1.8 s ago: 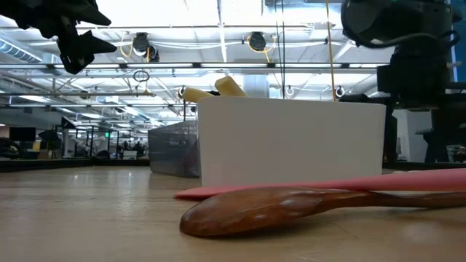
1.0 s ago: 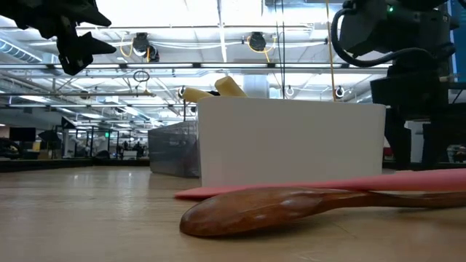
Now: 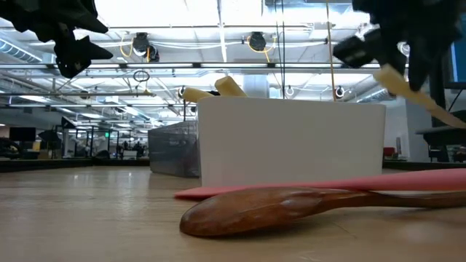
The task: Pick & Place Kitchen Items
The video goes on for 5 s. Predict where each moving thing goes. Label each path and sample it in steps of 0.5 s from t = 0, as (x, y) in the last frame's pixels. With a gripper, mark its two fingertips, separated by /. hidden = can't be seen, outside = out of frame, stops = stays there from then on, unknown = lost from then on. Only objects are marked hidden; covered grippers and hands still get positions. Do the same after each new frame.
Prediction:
yellow-handled knife: (433, 107) (411, 40) (352, 38) (292, 36) (259, 59) (253, 91) (264, 112) (270, 121) stops
robot's left gripper: (113, 55)/(106, 31) (114, 54)/(105, 31) (110, 61)/(100, 42) (110, 63)/(98, 45) (106, 69)/(94, 53) (107, 67)/(97, 48) stops
robot's right gripper: (407, 85)/(396, 88) (380, 11)/(370, 19) outside outside (215, 16)/(214, 23) (227, 62)/(225, 67) (230, 87)/(228, 92) (231, 89)/(228, 97) (229, 15)/(229, 25) (255, 45)/(256, 49) (264, 90)/(265, 90)

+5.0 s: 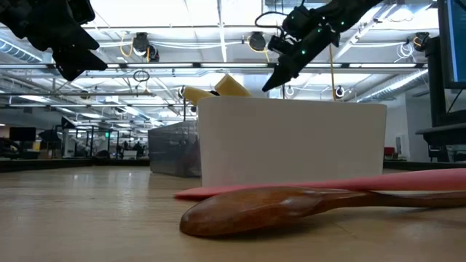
robot's left gripper: (107, 67)/(98, 47) (107, 67)/(98, 47) (112, 67)/(101, 53) (115, 65)/(101, 58) (121, 62)/(109, 59) (138, 2)/outside (175, 23)/(176, 13) (220, 48)/(223, 39) (233, 105)/(238, 96) (244, 98)/(250, 87) (232, 115)/(239, 108)
robot's right gripper: (264, 90)/(265, 90) (254, 88)/(255, 88) (257, 38)/(259, 39) (275, 14)/(276, 16) (281, 21)/(281, 24) (309, 41)/(310, 45) (327, 50)/(328, 55) (331, 46)/(331, 50) stops

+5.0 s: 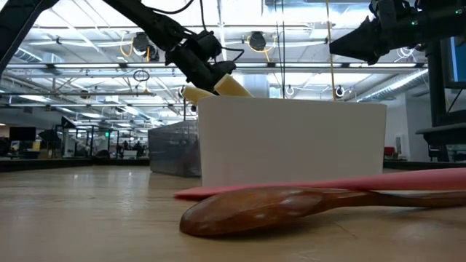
robot's left gripper: (232, 115)/(239, 108) (226, 135)/(235, 130) (220, 142)/(226, 142) (228, 140)/(232, 141) (234, 152)/(237, 153) (231, 157)/(234, 159) (225, 168)/(229, 168) (225, 168)/(226, 169) (225, 168)/(226, 169) (225, 159)/(226, 159) (231, 134)/(232, 135)

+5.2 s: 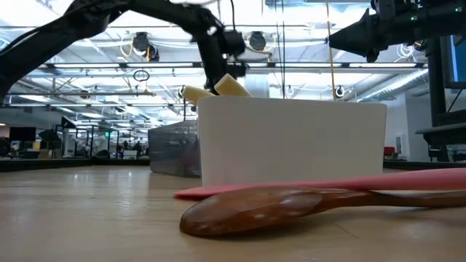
yellow-handled knife: hidden (231, 69) (234, 35) (239, 35) (251, 74) (252, 88) (254, 109) (256, 124) stops
robot's left gripper: (227, 114)/(228, 114) (208, 69)/(209, 68) (209, 38)/(210, 35) (206, 32)/(208, 26) (209, 64)/(214, 60) (221, 85)/(226, 81) (231, 87)/(241, 79) (225, 84)/(248, 64) (231, 50)/(248, 35) (212, 15)/(223, 1) (223, 3)/outside
robot's right gripper: (330, 39)/(330, 44) (330, 39)/(330, 44) (330, 40)/(331, 45) (330, 40)/(331, 45) (330, 41)/(331, 45) (330, 41)/(330, 45) (330, 41)/(330, 45) (330, 41)/(330, 45) (333, 41)/(331, 46) (350, 17)/(342, 25) outside/(370, 1)

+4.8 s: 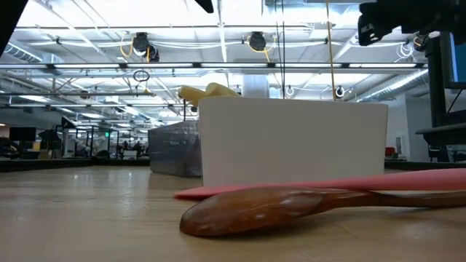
robot's left gripper: (211, 13)/outside (230, 6)/outside (235, 41)/(246, 28) (222, 27)/(231, 9) (186, 27)/(191, 7) stops
robot's right gripper: outside/(360, 4) outside/(388, 8) (427, 1)/(408, 9) (436, 14)/(416, 22) (462, 34)/(437, 44) outside outside outside outside outside outside

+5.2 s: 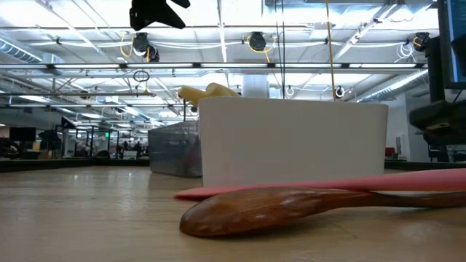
small red spatula: hidden hidden hidden hidden hidden (377, 43) (313, 64) (310, 86) (317, 100) hidden hidden
robot's right gripper: outside outside outside outside outside (352, 30)/(347, 32) (298, 45)/(295, 46) (297, 71)/(294, 71) (308, 95)/(305, 95) (315, 118)/(312, 118) (310, 126)/(303, 128)

